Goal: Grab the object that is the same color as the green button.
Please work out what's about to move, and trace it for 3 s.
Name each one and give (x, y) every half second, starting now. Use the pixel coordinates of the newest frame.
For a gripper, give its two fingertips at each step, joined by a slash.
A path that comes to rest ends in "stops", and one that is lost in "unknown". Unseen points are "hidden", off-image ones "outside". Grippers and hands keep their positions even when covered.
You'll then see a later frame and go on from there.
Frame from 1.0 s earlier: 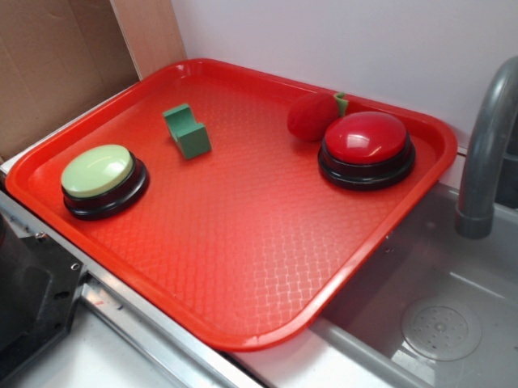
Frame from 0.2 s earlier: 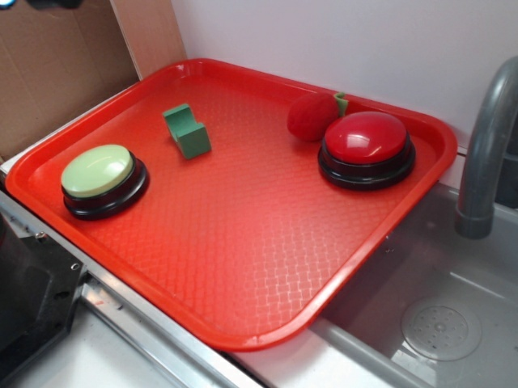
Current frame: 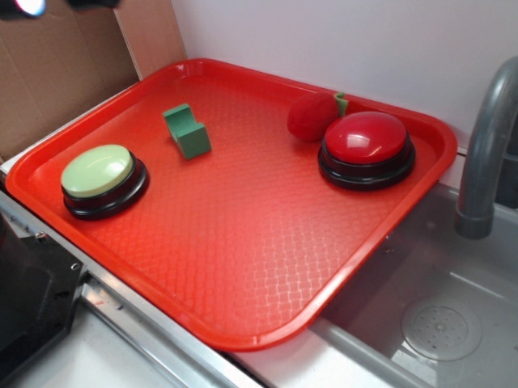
green arch block: (187, 132) (187, 132) (187, 132) (187, 132) (187, 132) (180, 118) (166, 71)
robot's right gripper: (51, 28)/(112, 21) (118, 76)/(183, 56) (155, 118)/(211, 99) (163, 143)/(215, 125) (174, 141)/(213, 125) (172, 137)/(211, 124) (176, 80)/(220, 73)

